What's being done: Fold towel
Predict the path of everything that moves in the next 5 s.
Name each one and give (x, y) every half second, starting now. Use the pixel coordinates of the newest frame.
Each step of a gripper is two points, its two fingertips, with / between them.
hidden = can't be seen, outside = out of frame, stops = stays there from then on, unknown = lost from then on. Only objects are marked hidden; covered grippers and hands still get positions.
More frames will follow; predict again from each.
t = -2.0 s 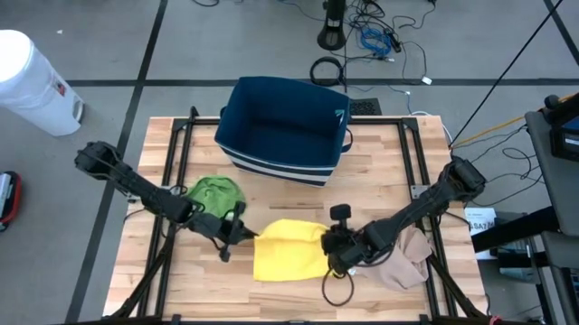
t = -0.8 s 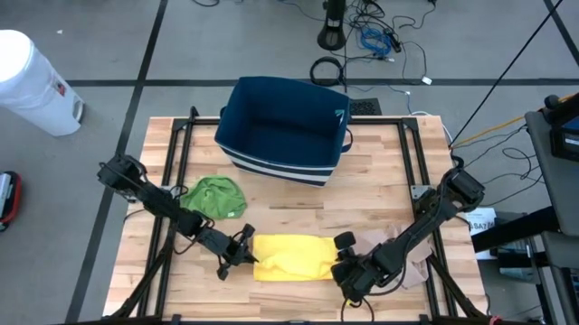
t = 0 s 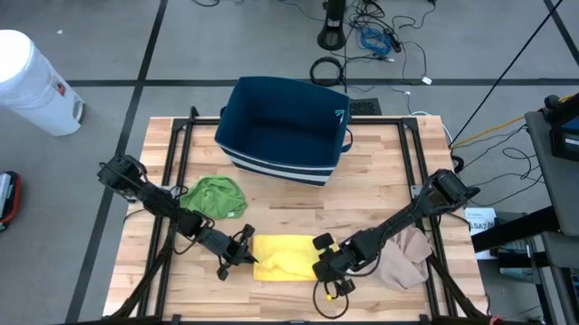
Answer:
robot's right gripper: (323, 272)/(320, 267) (324, 270)/(324, 270) (326, 271)/(325, 270) (327, 272)/(322, 262) (326, 268)/(325, 266) (327, 272)/(324, 265) (328, 270)/(326, 266) (329, 269)/(328, 269) (327, 264)/(327, 263) (337, 261)/(336, 261) (336, 265)/(335, 264)

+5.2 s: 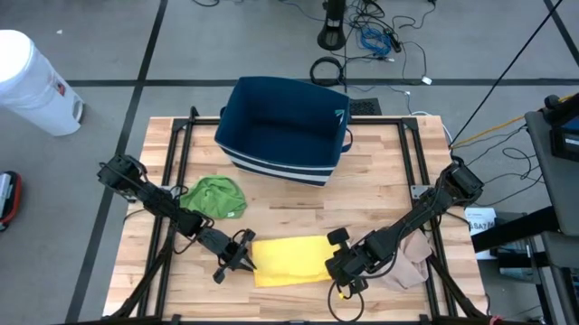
yellow towel: (296, 260) (296, 260) (296, 260) (296, 260) (296, 260) (296, 260) (294, 260) (288, 258) (277, 260) (266, 268) (262, 271)
robot's left gripper: (256, 270)/(254, 272) (260, 263)/(256, 270) (265, 252)/(262, 259) (268, 245)/(265, 252) (269, 244)/(266, 252) (269, 244)/(266, 251) (268, 244)/(265, 251) (267, 244)/(265, 251) (269, 242)/(266, 249) (270, 235)/(268, 242) (271, 230)/(269, 237)
robot's right gripper: (335, 264)/(335, 263) (337, 263)/(337, 262) (341, 274)/(338, 267) (333, 275)/(330, 263) (335, 272)/(332, 262) (338, 277)/(335, 267) (335, 268)/(335, 267) (322, 260)/(322, 260) (299, 255)/(299, 255) (278, 265)/(278, 264) (263, 273)/(262, 272)

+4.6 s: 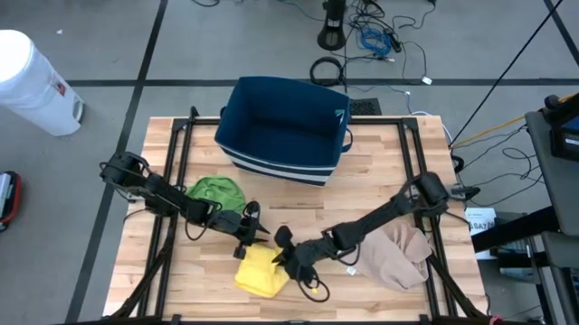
yellow towel: (263, 270) (261, 271) (260, 273) (260, 273) (260, 273) (260, 272) (261, 269) (269, 253) (282, 229) (283, 228) (286, 223)
robot's left gripper: (270, 234)/(268, 241) (271, 229)/(269, 236) (270, 229)/(269, 236) (271, 228)/(269, 235) (269, 229)/(267, 236) (270, 227)/(268, 234) (270, 227)/(269, 234) (273, 220)/(272, 227) (277, 225)/(275, 232) (276, 229)/(272, 236) (280, 227)/(276, 233)
robot's right gripper: (273, 263)/(272, 262) (259, 273)/(258, 272) (250, 271)/(249, 270) (254, 273)/(246, 263) (261, 268)/(254, 256) (268, 281)/(263, 268) (276, 275)/(272, 262) (289, 255)/(286, 243) (294, 235)/(292, 222) (296, 272)/(288, 259) (310, 289)/(299, 275)

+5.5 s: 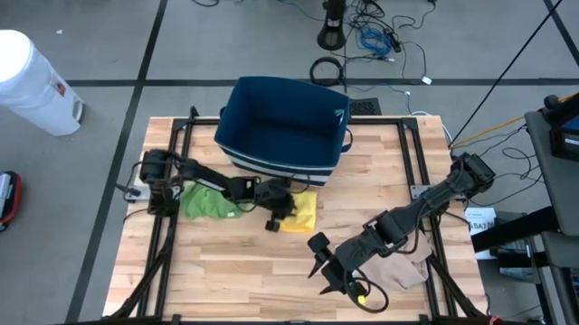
pale pink towel: (391, 256) (391, 256) (391, 256) (390, 256) (385, 255) (374, 255) (364, 255) (360, 255) (359, 255) (359, 255) (353, 251)
robot's left gripper: (297, 207)/(295, 214) (309, 204)/(307, 211) (314, 225)/(311, 232) (314, 230)/(311, 237) (314, 234)/(310, 240) (312, 240)/(308, 246) (308, 250)/(304, 256) (311, 248)/(307, 253) (313, 245)/(309, 250) (311, 252)/(310, 254) (313, 242)/(313, 242)
robot's right gripper: (320, 292)/(310, 278) (330, 279)/(325, 264) (353, 277)/(353, 264) (361, 269)/(363, 259) (354, 265)/(354, 264) (346, 260)/(346, 259) (330, 261)/(330, 261) (319, 261)/(319, 261) stops

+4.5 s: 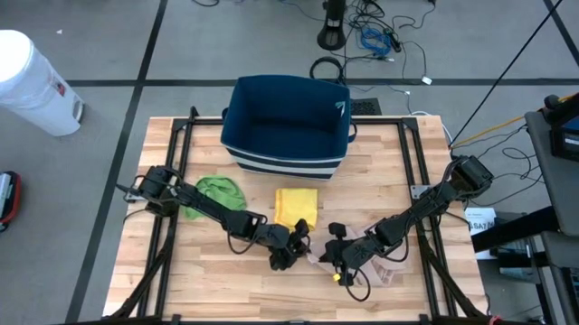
pale pink towel: (359, 255) (353, 251) (348, 247) (343, 244) (343, 243) (341, 237) (340, 232) (339, 231) (336, 240) (334, 259) (327, 250)
robot's left gripper: (311, 252)/(310, 254) (312, 244)/(312, 244) (303, 225)/(303, 225) (298, 223)/(298, 223) (299, 221)/(299, 221) (300, 227)/(300, 227) (301, 233)/(301, 233) (302, 235)/(302, 235) (303, 229)/(303, 229) (293, 216)/(293, 216) (277, 205)/(277, 205)
robot's right gripper: (319, 260)/(319, 260) (320, 262)/(320, 259) (336, 276)/(334, 265) (342, 295)/(340, 286) (340, 284)/(339, 277) (336, 270)/(336, 263) (332, 260)/(332, 253) (329, 254)/(329, 254) (331, 267)/(331, 267) (343, 267)/(343, 267) (359, 253)/(359, 251)

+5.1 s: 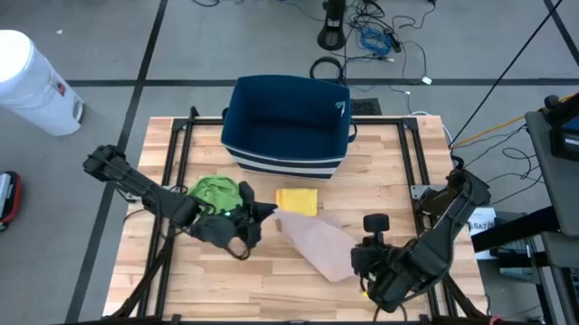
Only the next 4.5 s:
pale pink towel: (325, 246) (322, 242) (321, 241) (318, 244) (318, 249) (320, 252) (322, 254) (326, 256) (330, 257) (331, 258)
robot's left gripper: (278, 205)/(278, 205) (279, 192)/(279, 192) (282, 191)/(282, 191) (277, 194)/(277, 194) (270, 209)/(270, 209) (272, 208)/(272, 208) (275, 207)/(275, 207) (287, 205)/(287, 205) (286, 204)/(286, 204) (281, 201)/(281, 201)
robot's right gripper: (359, 250)/(359, 245) (341, 276)/(340, 266) (340, 279)/(339, 271) (336, 275)/(336, 274) (338, 294)/(338, 294) (346, 260)/(346, 250) (344, 261)/(345, 250) (326, 275)/(326, 266) (299, 244)/(302, 236) (289, 233)/(291, 225)

